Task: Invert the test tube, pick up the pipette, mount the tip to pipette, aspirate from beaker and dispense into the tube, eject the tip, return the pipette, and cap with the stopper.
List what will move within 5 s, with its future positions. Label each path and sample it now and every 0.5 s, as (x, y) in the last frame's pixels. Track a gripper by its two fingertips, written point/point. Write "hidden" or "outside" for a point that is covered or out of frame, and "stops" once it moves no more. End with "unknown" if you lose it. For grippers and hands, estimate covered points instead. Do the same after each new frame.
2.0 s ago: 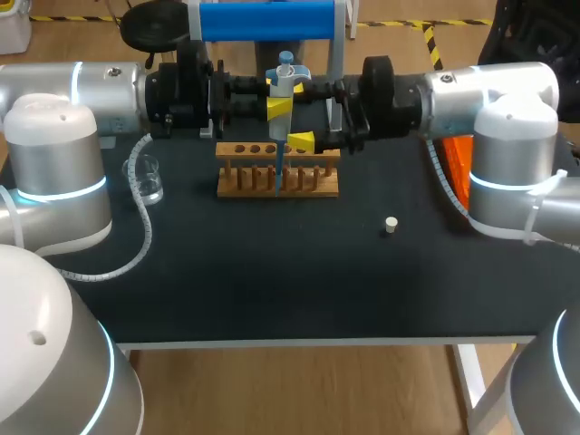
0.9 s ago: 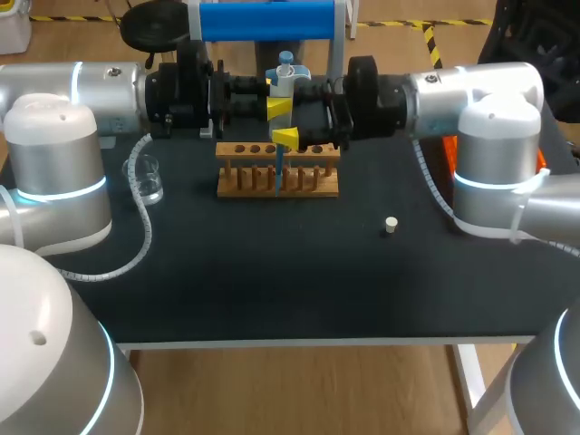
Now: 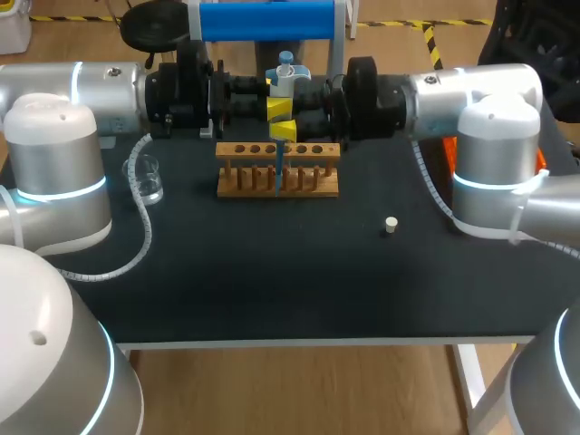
white and blue pipette: (283, 107) (283, 108) (286, 106) (321, 98) (365, 87) (409, 77) (466, 73) (503, 68) (540, 63) (545, 63) (549, 63)
clear pipette tip: (277, 186) (276, 188) (280, 188) (313, 179) (352, 169) (391, 159) (437, 150) (468, 142) (498, 135) (504, 137) (509, 138)
robot's left gripper: (291, 88)/(292, 99) (291, 89)/(292, 100) (291, 80)/(293, 107) (290, 74)/(293, 114) stops
robot's right gripper: (266, 127)/(264, 111) (266, 124)/(264, 113) (268, 123)/(266, 112) (289, 115)/(287, 105) (334, 104)/(330, 94) (393, 95)/(389, 84) (450, 89)/(446, 78) (497, 80)/(492, 70) (527, 75)/(522, 65) (539, 77)/(532, 68) (542, 76)/(535, 67)

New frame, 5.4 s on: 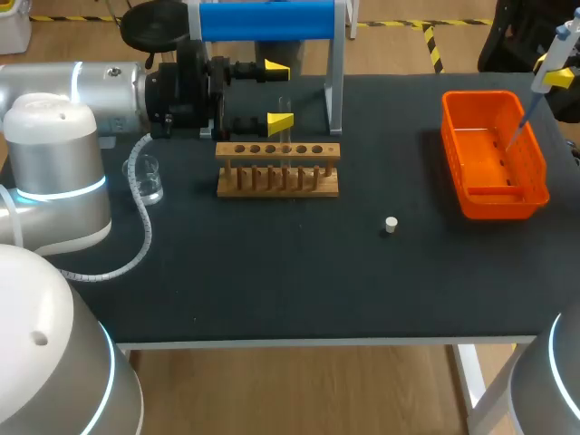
robot's left gripper: (290, 74)/(294, 114) (290, 74)/(294, 114) (290, 74)/(294, 114) (290, 74)/(294, 114) (290, 74)/(294, 114) (290, 74)/(294, 114) (338, 53)/(348, 92) (405, 27)/(418, 65) (463, 20)/(473, 52) (476, 34)/(477, 38) (490, 39)/(490, 39)

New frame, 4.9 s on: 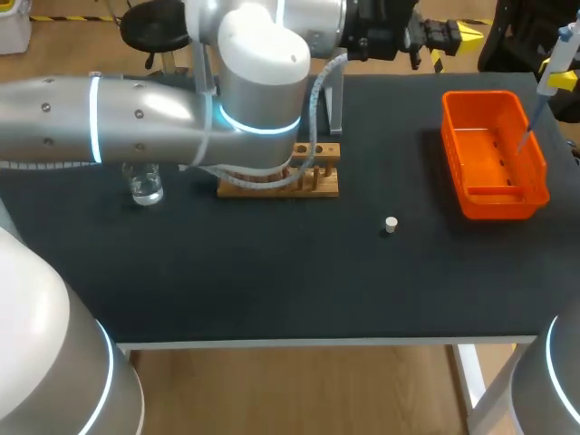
robot's left gripper: (483, 39)/(483, 39) (528, 25)/(528, 25) (558, 21)/(558, 21) (568, 21)/(568, 21) (571, 18)/(571, 18) (572, 17)/(572, 17) (576, 18)/(576, 18) (574, 23)/(574, 23) (572, 26)/(572, 26) (571, 33)/(571, 33) (575, 23)/(575, 23)

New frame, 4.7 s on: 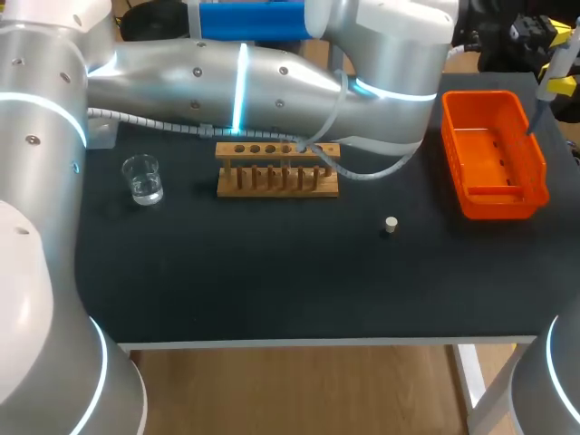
robot's left gripper: (571, 33)/(571, 33) (578, 11)/(578, 11) outside/(575, 12) outside/(528, 33) (452, 32)/(466, 69) (390, 62)/(405, 97) (350, 76)/(366, 110) (334, 79)/(349, 113) stops

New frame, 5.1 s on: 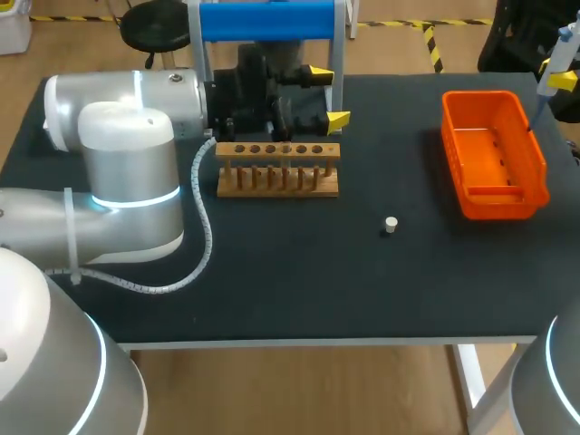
white and blue pipette: (557, 64) (517, 78) (477, 92) (425, 102) (389, 103) (367, 106) (350, 107) (340, 106) (336, 107) stops
robot's left gripper: (335, 78)/(349, 113) (335, 78)/(349, 113) (335, 78)/(349, 113) (335, 78)/(349, 113) (335, 78)/(349, 113) (335, 78)/(349, 113) (335, 78)/(349, 113) (335, 78)/(349, 113) (336, 80)/(349, 111) (339, 89)/(343, 98) (340, 90)/(344, 100)
robot's right gripper: (545, 79)/(539, 69) (518, 96)/(511, 87) (466, 111)/(460, 101) (409, 121)/(403, 111) (375, 120)/(370, 111) (353, 125)/(348, 115) (338, 124)/(333, 115) (326, 124)/(321, 115) (320, 123)/(316, 113) (319, 125)/(315, 115) (322, 128)/(314, 110)

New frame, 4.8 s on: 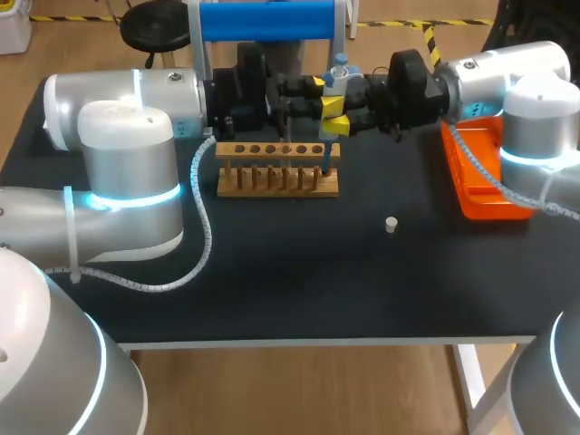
robot's right gripper: (319, 125)/(315, 115) (343, 130)/(328, 98) (370, 104)/(362, 72) (343, 65)/(345, 35) (326, 51)/(331, 24) (313, 48)/(320, 22) (308, 42)/(316, 15) (310, 43)/(319, 16) (310, 43)/(319, 16) (309, 44)/(319, 18) (305, 45)/(318, 19)

